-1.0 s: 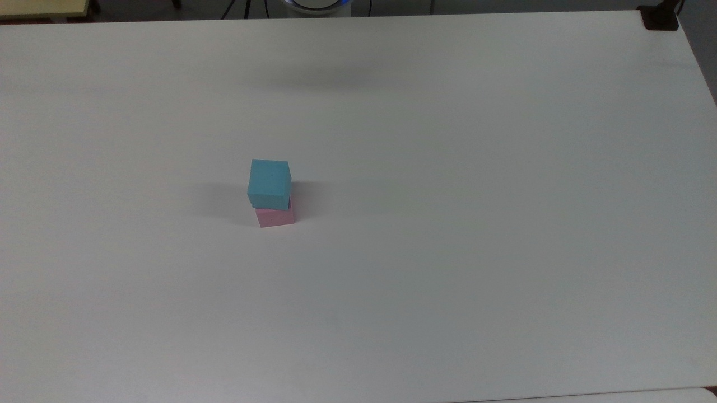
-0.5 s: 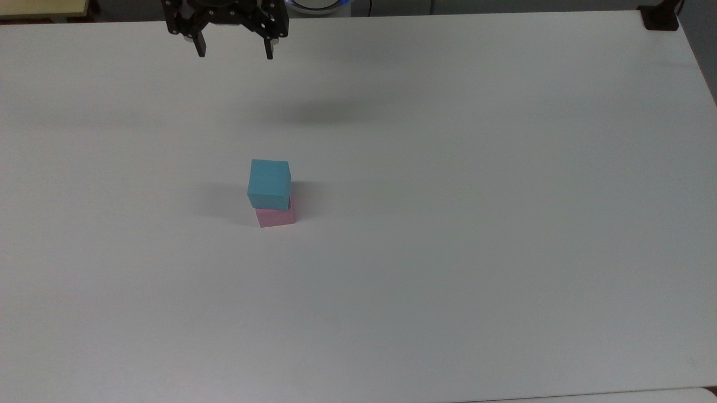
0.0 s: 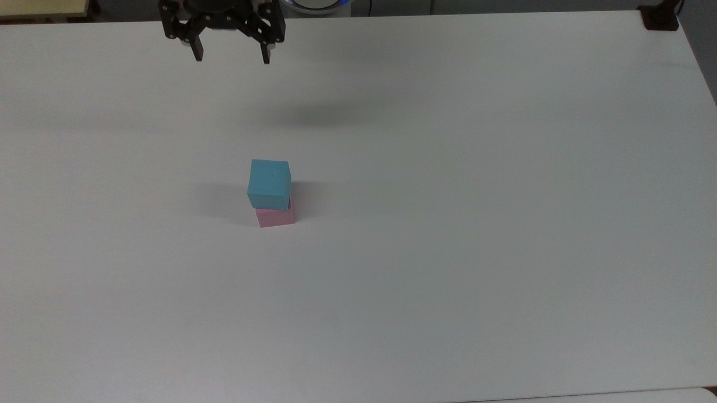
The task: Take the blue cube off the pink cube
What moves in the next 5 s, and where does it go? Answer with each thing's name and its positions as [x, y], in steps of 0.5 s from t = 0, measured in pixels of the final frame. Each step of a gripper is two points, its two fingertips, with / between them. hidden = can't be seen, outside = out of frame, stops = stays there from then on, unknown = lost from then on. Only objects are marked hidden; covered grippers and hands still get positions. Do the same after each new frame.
blue cube: [270, 184] [270, 184] [270, 184] [270, 184] [272, 183] [261, 159] [193, 117] [128, 103] [126, 129] [130, 138] [128, 139]
gripper: [202, 57]/[264, 60] [215, 99]/[275, 100] [232, 141]/[289, 141] [240, 164]/[293, 165] [255, 178]/[303, 179] [248, 156]/[282, 159] [179, 110]/[214, 115] [111, 101]/[144, 99] [112, 130]/[142, 128] [111, 134]/[152, 132] [101, 128]/[150, 126]

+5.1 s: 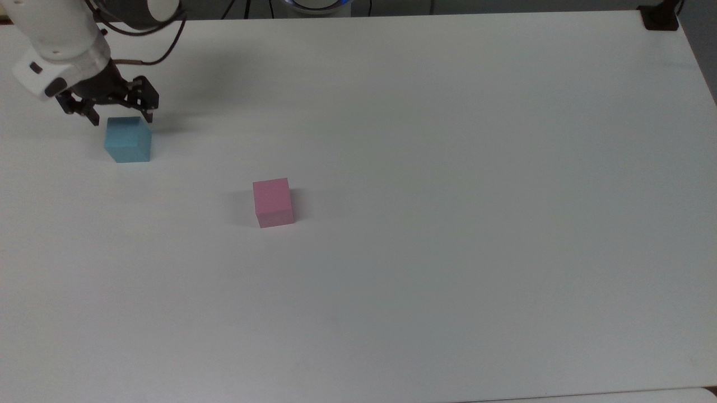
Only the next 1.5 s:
gripper: [100, 124]/[149, 121] [101, 33]/[154, 33] [182, 9]/[236, 22] [185, 14]/[247, 26]

